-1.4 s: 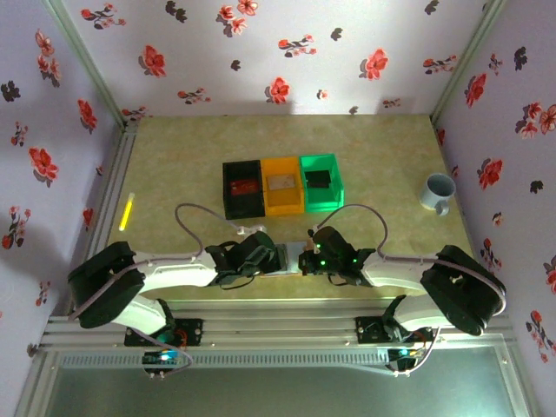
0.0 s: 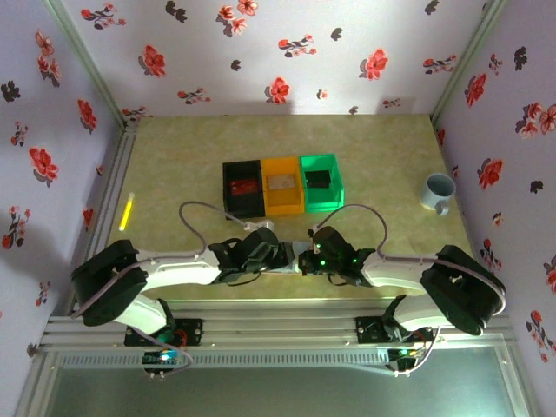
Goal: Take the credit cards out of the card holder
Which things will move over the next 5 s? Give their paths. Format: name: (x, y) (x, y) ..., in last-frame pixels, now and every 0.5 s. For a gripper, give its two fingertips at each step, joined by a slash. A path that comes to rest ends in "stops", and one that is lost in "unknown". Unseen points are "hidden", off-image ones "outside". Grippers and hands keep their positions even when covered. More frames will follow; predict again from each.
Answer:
brown card holder with clear sleeves: (288, 258) (289, 258) (291, 258) (292, 258) (291, 258) (291, 258) (292, 258) (293, 259) (296, 259) stops
black credit card: (280, 256) (281, 256) (282, 256) (282, 255) (283, 255) (284, 255) (293, 255) (300, 256) (306, 256) (310, 257) (311, 257)
robot's left gripper: (277, 256)/(291, 253) (289, 253)/(303, 250) (303, 255)/(317, 252) (287, 251)/(301, 248) (275, 253)/(288, 250) (273, 256)/(286, 252) (281, 257)/(294, 253) (288, 255)/(299, 252) (299, 256)/(308, 253) stops
robot's right gripper: (300, 261)/(300, 261) (301, 262)/(301, 262) (314, 263)/(320, 263) (320, 258)/(321, 258) (307, 253)/(307, 253) (303, 250)/(303, 250) (308, 254)/(308, 254) (310, 254)/(310, 254) (311, 255)/(311, 255) (315, 254)/(315, 254) (321, 258)/(321, 258)

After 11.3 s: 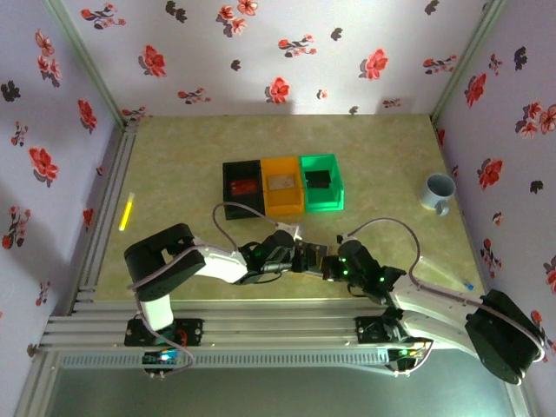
black credit card: (316, 257) (316, 257) (314, 257) (313, 257) (312, 257) (311, 257) (312, 255) (312, 255) (310, 257) (306, 256) (300, 254)
robot's left gripper: (309, 258)/(316, 258) (306, 258)/(314, 259) (302, 258)/(312, 259) (302, 258)/(312, 259) (304, 259)/(312, 259) (303, 260)/(307, 260) (305, 258)/(306, 258) (306, 258)/(306, 258) (305, 259)/(305, 259) (301, 259)/(301, 259) (294, 256)/(294, 256)

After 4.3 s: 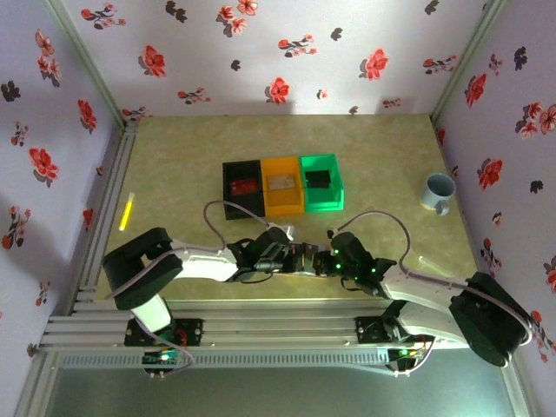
black credit card: (308, 257) (303, 255) (296, 251) (289, 249) (285, 251) (294, 257) (297, 260) (301, 261) (299, 261) (292, 270) (284, 279)
robot's left gripper: (302, 260)/(302, 260) (297, 257)/(297, 257) (288, 253)/(288, 253) (284, 247)/(284, 247) (276, 256)/(276, 256) (287, 260)/(287, 260) (291, 262)/(291, 262) (292, 261)/(292, 261) (289, 262)/(293, 262) (260, 245)/(274, 248) (260, 267)/(273, 272)
robot's right gripper: (315, 259)/(315, 259) (315, 259)/(315, 259) (314, 258)/(314, 258) (316, 254)/(316, 254) (307, 252)/(319, 252) (299, 257)/(309, 255) (300, 258)/(305, 257) (303, 257)/(305, 256) (304, 259)/(304, 259) (294, 269)/(294, 269) (278, 281)/(278, 281)

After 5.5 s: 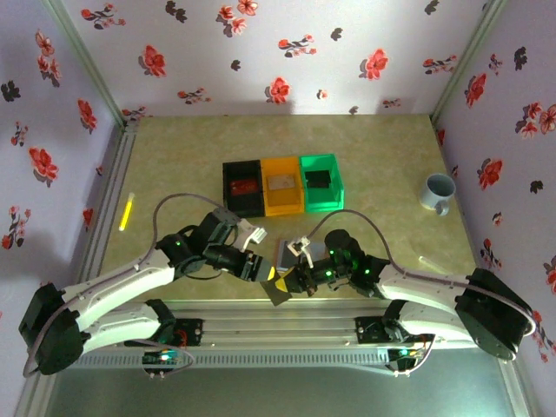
black credit card: (275, 288) (275, 291) (277, 284) (280, 270) (284, 257) (285, 251) (285, 250) (286, 250) (300, 236) (324, 223) (337, 207)
robot's left gripper: (267, 271)/(274, 274) (273, 276)/(274, 276) (269, 271)/(269, 271) (257, 254)/(257, 254) (268, 243)/(268, 243) (272, 242)/(272, 242) (273, 244)/(273, 244) (269, 244)/(275, 245) (229, 215)/(250, 218) (192, 209)/(224, 207) (177, 218)/(210, 213)
robot's right gripper: (278, 284)/(278, 284) (277, 287)/(277, 287) (286, 274)/(290, 265) (310, 255)/(321, 245) (300, 255)/(307, 252) (291, 260)/(295, 257) (293, 257)/(295, 256) (294, 255)/(294, 255) (309, 242)/(309, 242) (333, 229)/(333, 229) (348, 208)/(348, 208)

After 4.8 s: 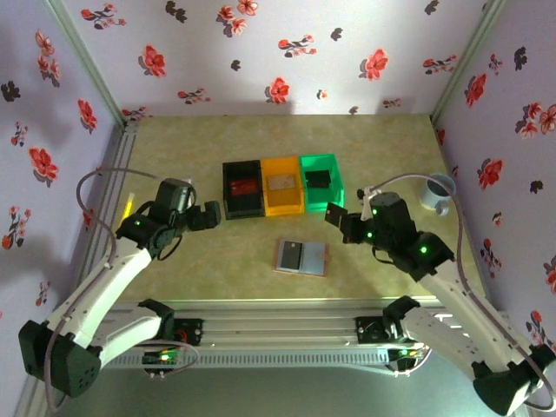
black credit card: (338, 216) (334, 193) (323, 177) (321, 176) stops
robot's left gripper: (180, 214)/(213, 210) (174, 217)/(207, 212) (172, 217)/(205, 212) (173, 217)/(206, 213) (173, 217)/(207, 214) (173, 218)/(206, 214) (173, 219)/(207, 215) (177, 219)/(211, 217) (204, 227)/(236, 227) (238, 250)/(268, 249) (242, 258)/(273, 256)
robot's right gripper: (343, 220)/(343, 220) (339, 195)/(339, 195) (326, 179)/(326, 179) (320, 174)/(320, 174) (318, 172)/(318, 172) (316, 171)/(320, 172) (318, 164)/(325, 165) (320, 150)/(332, 152) (304, 223)/(315, 224) (302, 251)/(309, 254) (300, 251)/(307, 253)

